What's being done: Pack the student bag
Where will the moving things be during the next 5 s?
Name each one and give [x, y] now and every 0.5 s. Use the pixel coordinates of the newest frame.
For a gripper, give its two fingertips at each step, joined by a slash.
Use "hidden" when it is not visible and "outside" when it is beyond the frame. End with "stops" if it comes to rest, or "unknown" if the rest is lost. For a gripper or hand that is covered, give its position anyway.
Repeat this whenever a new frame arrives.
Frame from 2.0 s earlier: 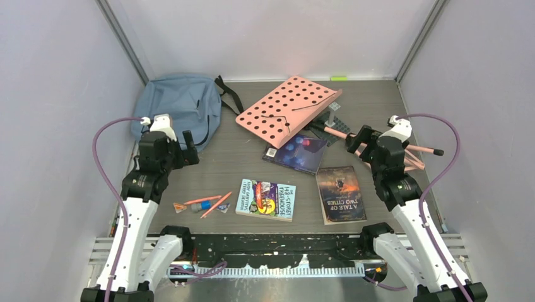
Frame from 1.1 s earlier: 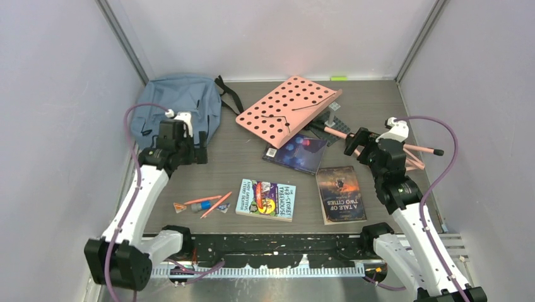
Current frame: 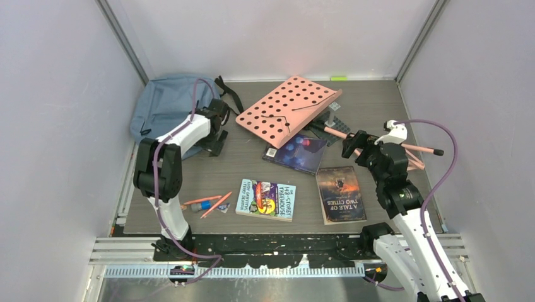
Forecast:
blue fabric backpack: [176, 112] [176, 112] [176, 112] [179, 115] [206, 118] [235, 122] [239, 123] [239, 123] [239, 123] [237, 122] [252, 126]
robot's left gripper: [187, 145]/[209, 154] [197, 149]/[198, 150] [190, 139]/[208, 147] [200, 145]/[201, 145] [232, 125]/[233, 125] [263, 123]/[280, 121] [217, 119]/[243, 124] [191, 136]/[218, 143] [187, 134]/[215, 140] [184, 134]/[212, 139] [192, 132]/[220, 139]
robot's right gripper: [345, 141]/[369, 147] [346, 141]/[369, 147] [345, 142]/[369, 147] [343, 142]/[367, 148] [334, 146]/[356, 150] [333, 147]/[355, 151] [309, 146]/[331, 150] [262, 155]/[282, 158] [248, 143]/[268, 147] [249, 139]/[249, 139] [292, 125]/[293, 125]

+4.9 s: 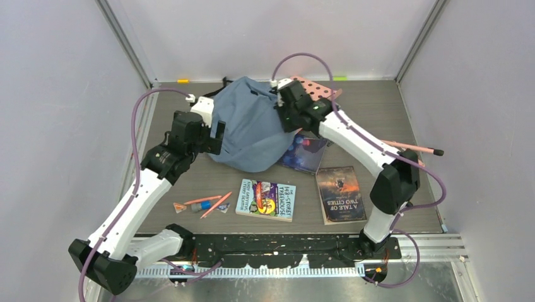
robot's left gripper: [190, 131]/[218, 138] [206, 138]/[232, 143] [201, 164]/[221, 155] [209, 170]/[224, 157] [213, 172]/[227, 159] [215, 164]/[226, 154] [221, 160]/[221, 159] stops
robot's right gripper: [284, 126]/[285, 126] [298, 125]/[318, 117] [261, 141]/[277, 126] [259, 159]/[260, 158] [263, 173]/[263, 173] [261, 177]/[262, 176] [256, 169]/[264, 164] [247, 157]/[256, 153] [246, 164]/[254, 160] [248, 160]/[248, 160] [252, 153]/[252, 153]

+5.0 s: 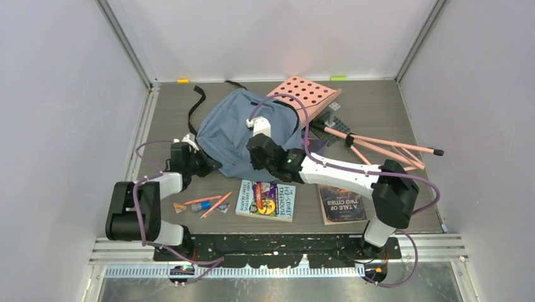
robot's left gripper: [220, 164]/[220, 164] [206, 165]/[221, 158] [221, 158]/[236, 161] [231, 158]/[242, 159] [230, 154]/[239, 154] [237, 154]/[246, 154] [245, 152]/[246, 152] [244, 152]/[245, 152] [244, 152]/[245, 152] [239, 163]/[239, 163] [224, 165]/[224, 165]
robot's right gripper: [254, 155]/[254, 155] [252, 150]/[252, 150] [239, 147]/[239, 147] [239, 148]/[239, 148] [239, 148]/[239, 148] [240, 149]/[240, 149] [241, 149]/[241, 149] [244, 145]/[260, 139] [256, 145]/[270, 142] [263, 172]/[272, 169] [265, 174]/[272, 172]

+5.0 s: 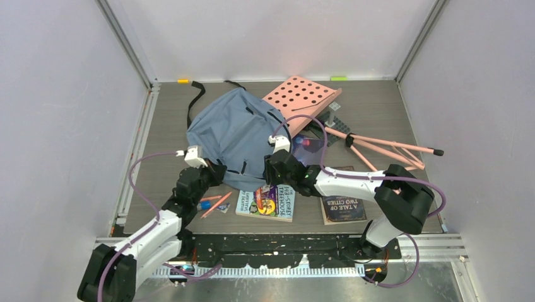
robot's left gripper: [223, 165]/[224, 165] [211, 159]/[212, 159] [217, 163]/[217, 163] [218, 167]/[219, 167] [218, 167]/[218, 167] [215, 170]/[221, 167] [211, 179]/[224, 169] [217, 188]/[228, 175] [224, 180]/[224, 179] [219, 181]/[219, 180] [214, 178]/[214, 177]
robot's right gripper: [265, 174]/[272, 172] [267, 174]/[272, 173] [261, 168]/[273, 164] [241, 172]/[257, 169] [231, 174]/[243, 172] [236, 175]/[236, 175] [237, 180]/[237, 180] [237, 183]/[237, 183] [246, 180]/[246, 180] [263, 170]/[263, 170] [280, 155]/[280, 155]

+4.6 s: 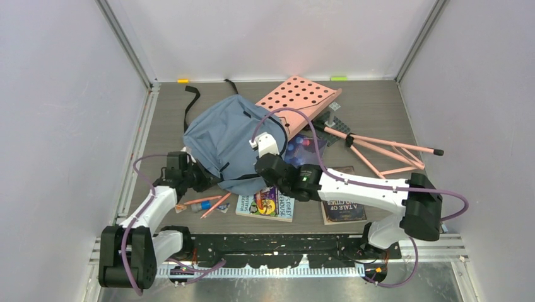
robot's left gripper: [218, 180]/[218, 180] [208, 178]/[211, 176] [189, 170]/[207, 160] [227, 169]/[244, 171] [238, 165]/[254, 170] [244, 166]/[259, 172] [250, 172]/[263, 177] [252, 176]/[265, 181] [253, 176]/[254, 176] [243, 183]/[244, 183] [246, 174]/[256, 178]
robot's right gripper: [267, 168]/[267, 168] [279, 153]/[279, 153] [273, 156]/[273, 156] [276, 163]/[276, 163] [277, 163]/[277, 163] [276, 164]/[276, 164] [276, 164]/[276, 164] [277, 164]/[277, 164] [280, 160]/[280, 160] [286, 152]/[286, 152] [283, 154]/[283, 154]

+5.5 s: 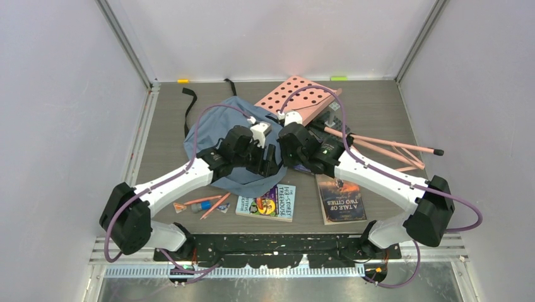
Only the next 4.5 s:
blue fabric backpack: [235, 147] [235, 147] [235, 148] [233, 149] [231, 153] [229, 156] stops
robot's left gripper: [266, 165]/[279, 170] [267, 164]/[281, 170] [276, 164]/[279, 165] [268, 167]/[268, 168] [257, 175]/[257, 175] [251, 180]/[252, 180] [255, 165]/[272, 172] [258, 157]/[276, 164] [261, 163]/[263, 164] [261, 168]/[261, 168]
robot's right gripper: [283, 156]/[283, 156] [285, 156]/[285, 156] [286, 155]/[286, 155] [288, 148]/[288, 148] [289, 140]/[289, 140] [279, 132]/[279, 132] [274, 131]/[274, 131] stops

